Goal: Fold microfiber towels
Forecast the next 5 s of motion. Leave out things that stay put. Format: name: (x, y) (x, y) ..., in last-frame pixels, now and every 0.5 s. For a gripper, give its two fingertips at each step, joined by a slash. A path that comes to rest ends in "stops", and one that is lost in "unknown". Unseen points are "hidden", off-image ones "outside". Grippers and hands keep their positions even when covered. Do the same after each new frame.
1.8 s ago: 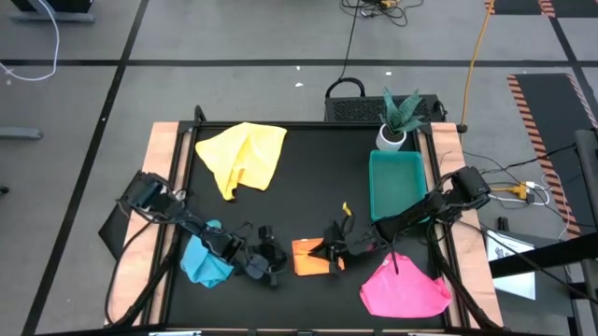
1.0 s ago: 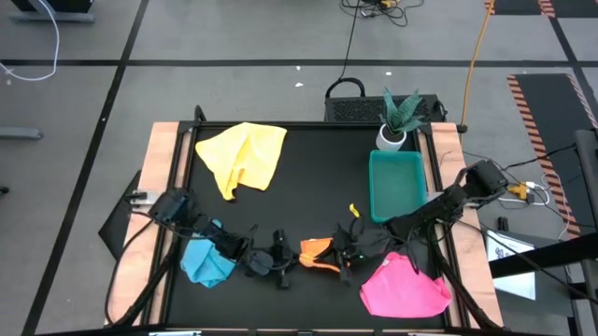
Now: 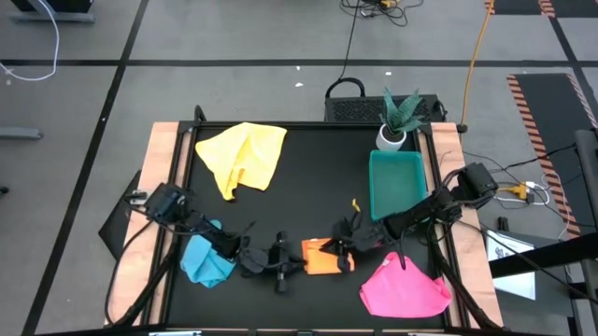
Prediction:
left gripper: (307, 265)/(306, 260) (313, 263)/(312, 258) (313, 257)/(313, 253) (314, 257)/(314, 254) (316, 255)/(316, 252) (317, 251)/(317, 248) (315, 246)/(315, 243) (315, 245)/(315, 242) (314, 248)/(314, 245) (315, 241)/(315, 238) (315, 240)/(315, 237)
right gripper: (319, 247)/(320, 251) (316, 240)/(317, 244) (319, 240)/(319, 244) (327, 244)/(327, 247) (330, 244)/(331, 247) (331, 241)/(331, 245) (335, 242)/(335, 245) (337, 238)/(337, 242) (338, 236)/(338, 239) (338, 235)/(338, 239) (334, 240)/(335, 245)

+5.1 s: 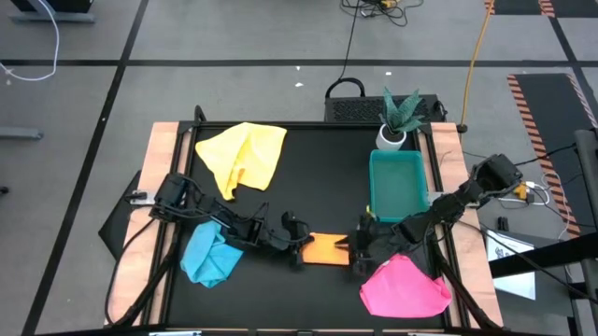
orange microfiber towel: (326, 249) (324, 253) (322, 257) (328, 251) (363, 201) (396, 164) (396, 166) (396, 179) stops
left gripper: (315, 240)/(315, 237) (311, 244)/(311, 239) (308, 249)/(308, 241) (304, 251)/(304, 242) (299, 246)/(298, 240) stops
right gripper: (334, 242)/(335, 246) (331, 251)/(332, 255) (328, 260)/(329, 264) (332, 256)/(334, 261) (368, 203)/(369, 208) (392, 165)/(395, 168) (388, 168)/(390, 171) (383, 181)/(386, 184) (385, 175)/(388, 178) (390, 173)/(393, 176) (396, 175)/(400, 177)

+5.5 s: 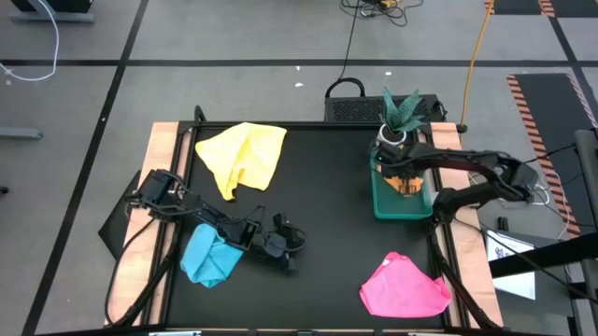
orange microfiber towel: (399, 176) (399, 177) (398, 177) (395, 177) (394, 178) (395, 178) (396, 175) (395, 169) (395, 161) (393, 161) (392, 167)
right gripper: (403, 178)/(407, 179) (404, 171)/(394, 176) (397, 166)/(391, 170) (391, 175)/(386, 178) (391, 179)/(387, 182) (392, 179)/(387, 182) (394, 176)/(389, 179) (391, 169)/(387, 173) (386, 162)/(385, 166) (382, 163)/(383, 167) (381, 169)/(382, 173)

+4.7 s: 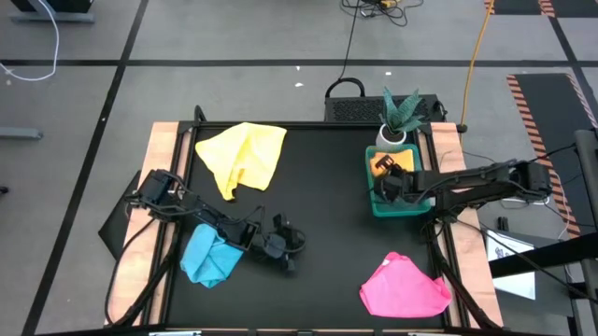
left gripper: (298, 245)/(297, 240) (298, 245)/(297, 240) (298, 245)/(297, 240) (299, 245)/(298, 239) (299, 245)/(298, 239) (299, 245)/(298, 240) (299, 245)/(298, 240) (299, 245)/(298, 240) (299, 245)/(298, 240) (299, 245)/(298, 240) (276, 251)/(276, 240)
right gripper: (380, 165)/(382, 169) (381, 172)/(382, 176) (385, 171)/(385, 176) (392, 169)/(388, 173) (396, 172)/(390, 174) (397, 176)/(392, 177) (396, 170)/(391, 171) (395, 167)/(389, 170) (394, 166)/(387, 169) (391, 163)/(385, 168) (357, 198)/(355, 203)

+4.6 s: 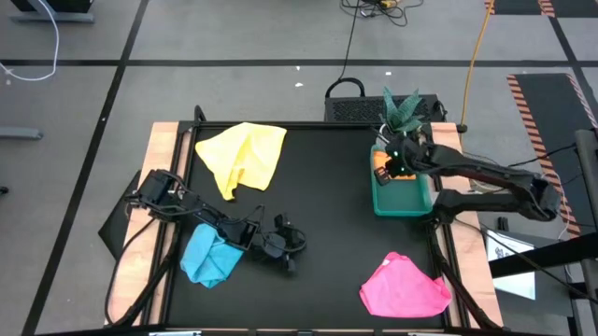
blue microfiber towel: (209, 255) (209, 255) (209, 255) (209, 255) (209, 256) (231, 249) (268, 237) (288, 237) (284, 250) stops
left gripper: (299, 245)/(298, 240) (270, 252)/(270, 240) (249, 255)/(250, 242) (241, 254)/(242, 245) (232, 253)/(234, 247) (240, 244)/(241, 240) (258, 230)/(258, 225) (265, 252)/(265, 247) (261, 291)/(263, 287) (262, 291)/(264, 287) (268, 287)/(269, 282)
right gripper: (391, 162)/(385, 167) (349, 207)/(347, 211) (324, 238)/(324, 241) (323, 246)/(323, 250) (322, 255)/(323, 259) (322, 261)/(323, 264) (324, 264)/(325, 268) (323, 259)/(324, 265) (312, 238)/(314, 252) (300, 243)/(304, 255) (304, 245)/(306, 249)

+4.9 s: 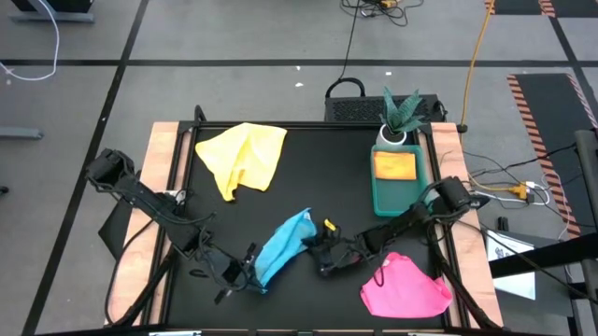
blue microfiber towel: (283, 247) (291, 259) (298, 268) stops
left gripper: (263, 291)/(265, 287) (284, 273)/(284, 260) (304, 251)/(303, 233) (311, 228)/(311, 218) (308, 217)/(307, 212) (306, 215)/(306, 210) (294, 236)/(294, 232) (281, 258)/(282, 254) (273, 270)/(273, 266) (270, 266)/(271, 262) (270, 249)/(270, 246)
right gripper: (302, 240)/(304, 244) (314, 266)/(316, 270) (324, 287)/(326, 291) (325, 287)/(327, 290) (327, 286)/(329, 289) (324, 277)/(325, 282) (313, 254)/(315, 262) (302, 232)/(304, 243) (299, 218)/(300, 228) (308, 218)/(309, 221) (319, 218)/(319, 223)

